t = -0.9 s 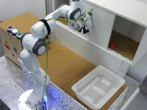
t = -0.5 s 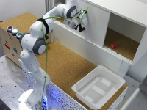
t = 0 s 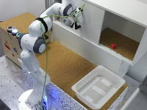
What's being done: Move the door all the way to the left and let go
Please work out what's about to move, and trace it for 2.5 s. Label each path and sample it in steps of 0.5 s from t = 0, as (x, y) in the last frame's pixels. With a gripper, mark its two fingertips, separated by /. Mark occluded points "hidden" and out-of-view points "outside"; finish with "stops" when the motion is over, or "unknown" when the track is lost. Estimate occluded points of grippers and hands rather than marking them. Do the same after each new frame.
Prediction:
white sliding cabinet door: (81, 17) (77, 15) (75, 14) (73, 13) stops
gripper: (78, 22)/(76, 21) (74, 20)/(72, 19) (72, 19)/(70, 18) (70, 18)/(68, 17) (67, 19)/(62, 16) (69, 23)/(63, 19)

